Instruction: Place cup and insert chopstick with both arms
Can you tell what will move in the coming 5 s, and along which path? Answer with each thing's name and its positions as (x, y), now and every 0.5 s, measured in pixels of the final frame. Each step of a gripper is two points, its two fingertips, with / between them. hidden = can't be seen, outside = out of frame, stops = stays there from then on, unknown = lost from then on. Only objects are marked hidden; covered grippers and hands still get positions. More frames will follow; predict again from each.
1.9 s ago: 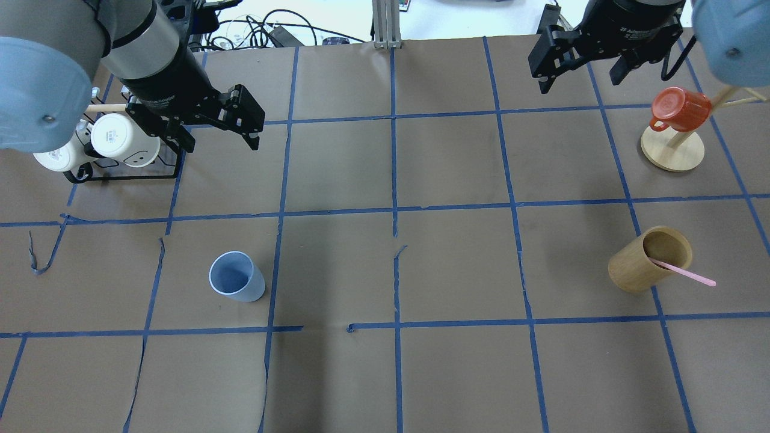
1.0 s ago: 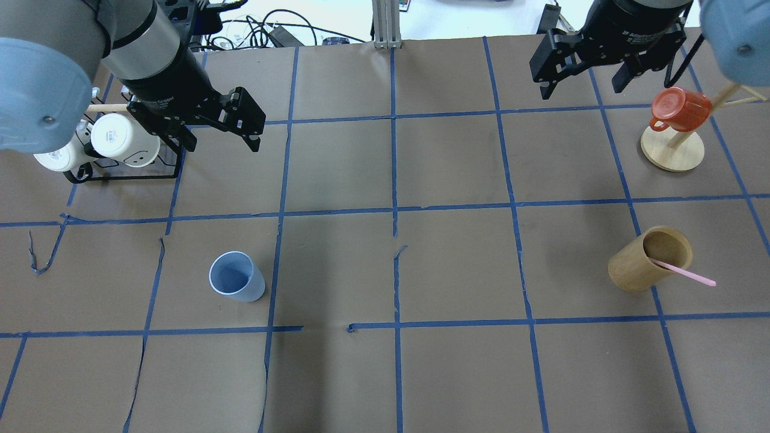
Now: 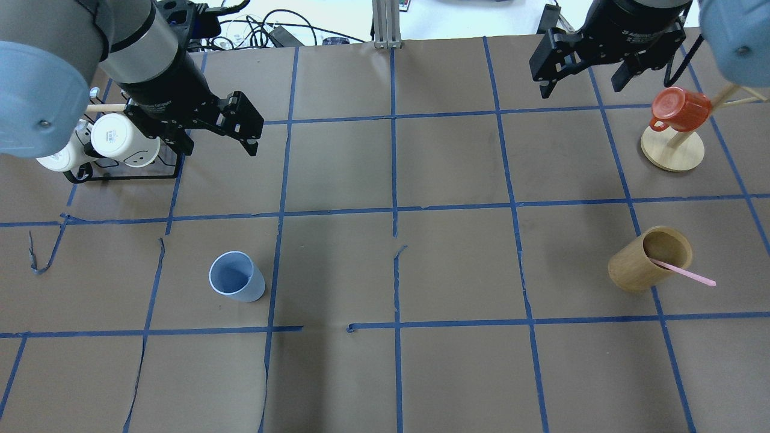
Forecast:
light blue cup: (237, 277) (237, 277) (237, 277) (237, 277) (237, 277) (237, 277) (236, 276) (235, 273) (246, 242) (270, 215) (336, 158)
robot's left gripper: (194, 152)/(253, 153) (194, 156)/(253, 157) (205, 181)/(261, 182) (234, 260)/(284, 262) (247, 281)/(293, 288) (245, 284)/(286, 296) (257, 286)/(275, 292) (248, 281)/(250, 282) (254, 251)/(257, 252) (296, 200)/(298, 200) (353, 140)/(355, 140)
robot's right gripper: (546, 91)/(612, 86) (546, 92)/(612, 87) (546, 92)/(612, 86) (548, 93)/(614, 86) (548, 94)/(615, 87) (548, 94)/(615, 88) (557, 112)/(622, 104) (597, 162)/(660, 159) (643, 203)/(705, 200) (661, 257)/(722, 258) (666, 283)/(719, 284)

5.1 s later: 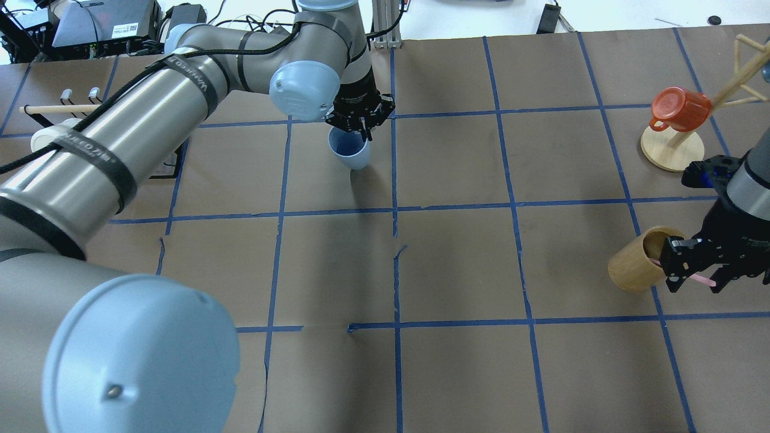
light blue cup: (350, 146) (366, 148) (382, 151) (390, 151) stops
pink chopstick: (674, 268) (674, 265) (674, 263) (684, 249) (696, 237) (707, 230) (706, 211) (667, 179) (565, 138) (454, 110) (400, 123)
robot's left gripper: (363, 137)/(365, 136) (384, 129)/(385, 128) (399, 139)/(401, 139) (409, 137)/(411, 137) (408, 141)/(411, 140) (397, 138)/(412, 134) (355, 120)/(397, 111) (298, 130)/(348, 129) (229, 152)/(283, 162) (179, 124)/(236, 136) (170, 109)/(229, 119)
robot's right gripper: (667, 284)/(716, 286) (681, 286)/(698, 287) (694, 274)/(700, 275) (699, 268)/(705, 269) (727, 243)/(732, 243) (736, 241)/(742, 242) (755, 224)/(761, 224) (672, 180)/(678, 180) (540, 124)/(546, 125) (446, 113)/(451, 115) (398, 126)/(403, 127)

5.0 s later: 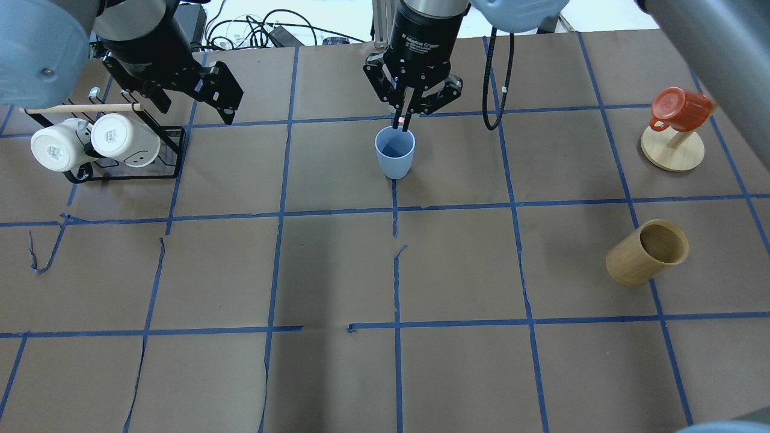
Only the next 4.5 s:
pink chopstick: (401, 121) (390, 139) (390, 146) (390, 151) (377, 148) stops
robot's left gripper: (170, 109)/(229, 119) (179, 115)/(239, 119) (197, 118)/(254, 117) (198, 108)/(255, 106) (195, 99)/(252, 98) stops
robot's right gripper: (400, 125)/(405, 126) (384, 139)/(388, 141) (385, 151)/(389, 152) (383, 139)/(391, 141) (376, 127)/(406, 134) (436, 93)/(484, 92) (515, 101)/(574, 92) (527, 115)/(590, 103) (529, 123)/(593, 115) (540, 122)/(606, 114)

